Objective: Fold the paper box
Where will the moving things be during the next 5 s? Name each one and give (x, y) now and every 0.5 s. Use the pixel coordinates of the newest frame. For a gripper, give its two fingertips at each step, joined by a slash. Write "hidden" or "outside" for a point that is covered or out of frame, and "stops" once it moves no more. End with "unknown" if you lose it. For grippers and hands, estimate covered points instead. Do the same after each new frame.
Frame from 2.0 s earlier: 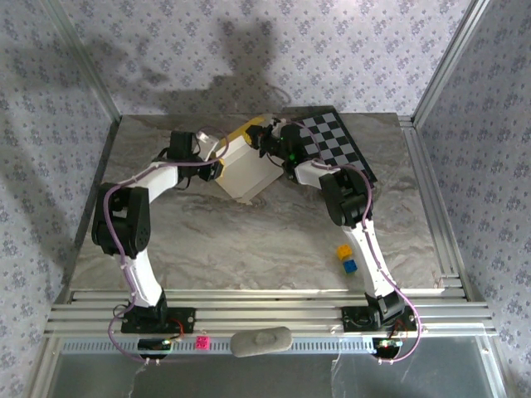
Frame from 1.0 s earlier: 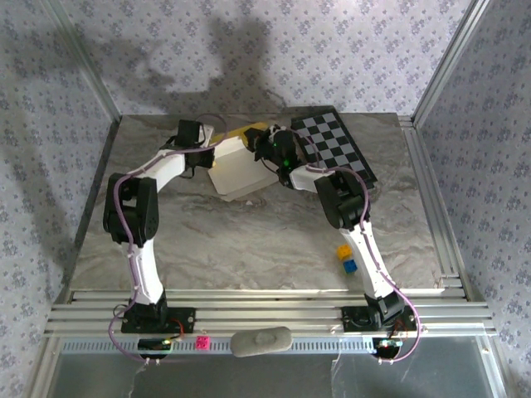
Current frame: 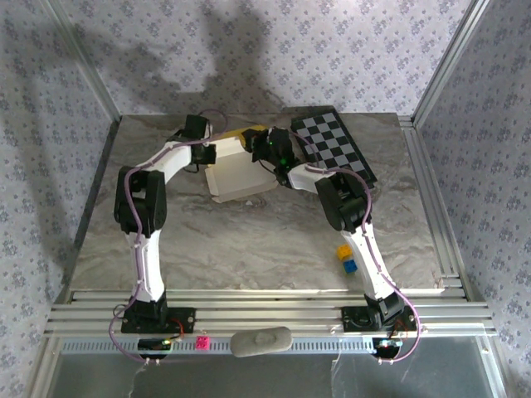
yellow and white paper box: (241, 164) (239, 164) (237, 164) (237, 165) (245, 169) (255, 174) (264, 180) (266, 189) (265, 195) stops
robot's left gripper: (205, 157)/(207, 157) (203, 155)/(205, 155) (202, 156)/(203, 156) (201, 156)/(202, 156) (199, 163)/(200, 162) (224, 162)/(225, 162) (228, 173)/(229, 173) (226, 182)/(228, 182) stops
robot's right gripper: (240, 134)/(240, 134) (240, 134)/(240, 134) (238, 134)/(238, 134) (240, 133)/(240, 143) (270, 113)/(276, 129) (302, 132)/(322, 136) (311, 124)/(327, 132) (285, 125)/(295, 132) (282, 135)/(292, 141) (280, 139)/(290, 145) (280, 142)/(289, 148)

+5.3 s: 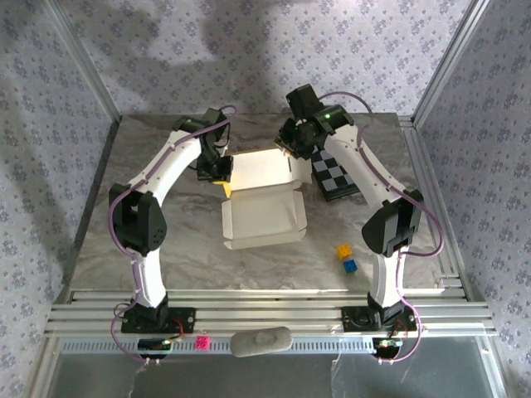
yellow and white paper box: (265, 198) (264, 198) (266, 195) (267, 180) (270, 174) stops
robot's left gripper: (224, 183)/(225, 183) (223, 184)/(224, 184) (223, 182)/(225, 182) (223, 177)/(224, 176) (226, 174)/(227, 173) (227, 173)/(228, 173) (225, 172)/(226, 172) (225, 172)/(226, 172) stops
robot's right gripper: (280, 145)/(287, 150) (283, 148)/(283, 148) (281, 134)/(294, 148) (319, 174)/(324, 182) (306, 161)/(310, 172) (298, 154)/(303, 165) (290, 152)/(295, 162) (287, 155)/(292, 161) (287, 159)/(288, 160) (304, 133)/(316, 137) (303, 148)/(319, 140)

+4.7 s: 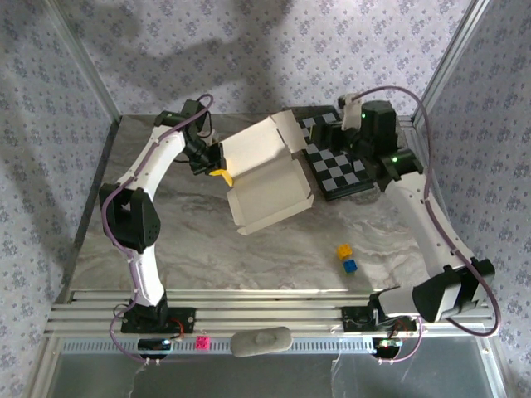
yellow and white paper box: (268, 172) (266, 175) (266, 175) (267, 173) (267, 174) (265, 179) (265, 187) (265, 189) (264, 188) (266, 189) (268, 190)
robot's right gripper: (313, 129)/(329, 128) (298, 146)/(313, 137) (292, 135)/(294, 134) (293, 133)/(293, 133) (283, 138)/(294, 133) (321, 103)/(336, 103) (306, 133)/(309, 137) (294, 148)/(297, 151) (291, 149)/(295, 151) (288, 152)/(293, 153) (282, 157)/(291, 155)

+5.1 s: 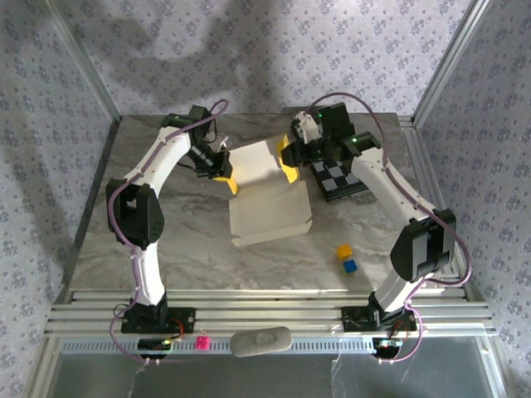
yellow and white paper box: (269, 191) (271, 191) (273, 190) (274, 190) (276, 188) (276, 185) (277, 184) (274, 189) (270, 191) stops
robot's left gripper: (229, 179)/(230, 179) (231, 181)/(232, 180) (231, 181)/(232, 180) (233, 178)/(234, 178) (234, 180)/(235, 179) (232, 175)/(233, 175) (233, 176)/(234, 175) (231, 177)/(238, 174) (210, 171)/(222, 162) (219, 169)/(227, 155) (226, 168)/(233, 155)
robot's right gripper: (282, 158)/(291, 154) (285, 156)/(295, 152) (292, 151)/(292, 151) (295, 146)/(295, 146) (296, 149)/(296, 149) (292, 148)/(302, 144) (297, 146)/(297, 146) (299, 154)/(299, 154) (298, 162)/(298, 162) (296, 166)/(297, 166) (294, 166)/(295, 166)

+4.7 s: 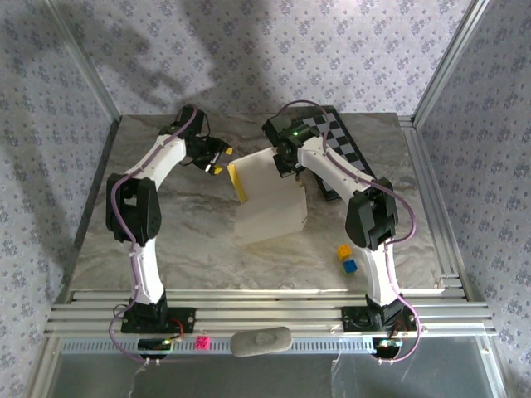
yellow and white paper box: (268, 195) (267, 193) (270, 197) (271, 201) (272, 206) (270, 210) (270, 210) (270, 209) (267, 204) stops
robot's left gripper: (221, 168)/(229, 154) (229, 166)/(234, 156) (231, 172)/(234, 166) (232, 173)/(233, 170) (230, 180)/(233, 174) (226, 187)/(232, 179) (227, 186)/(231, 180) (228, 190)/(231, 186) (225, 193)/(230, 186) (222, 198)/(228, 190) (215, 192)/(221, 184)
robot's right gripper: (296, 166)/(296, 166) (294, 166)/(295, 166) (294, 169)/(295, 169) (295, 172)/(296, 172) (295, 181)/(295, 181) (294, 187)/(294, 187) (287, 190)/(295, 188) (287, 185)/(299, 184) (298, 168)/(310, 170) (307, 198)/(318, 207) (292, 209)/(302, 216)

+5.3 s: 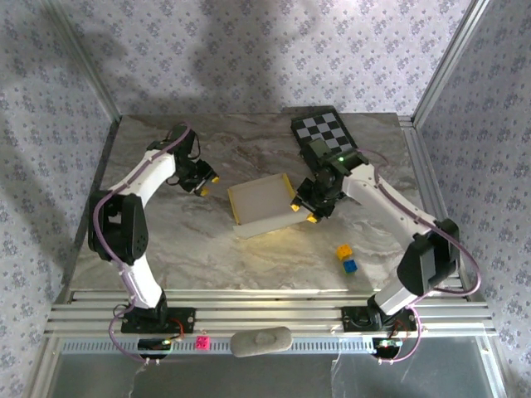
yellow and white paper box: (265, 206) (264, 204) (257, 205) (267, 189) (266, 173) (262, 171) (259, 172) (255, 172) (253, 175) (251, 177) (250, 179)
robot's left gripper: (208, 191)/(215, 183) (224, 170)/(231, 164) (235, 174)/(242, 171) (227, 177)/(234, 174) (217, 150)/(226, 148) (234, 155)/(243, 164) (244, 147)/(251, 156) (242, 141)/(251, 152) (242, 137)/(251, 148) (243, 135)/(251, 146) (252, 146)/(252, 146)
robot's right gripper: (297, 210)/(308, 217) (299, 211)/(309, 224) (291, 217)/(295, 221) (304, 185)/(304, 185) (292, 155)/(292, 155) (283, 159)/(284, 159) (280, 161)/(280, 160) stops

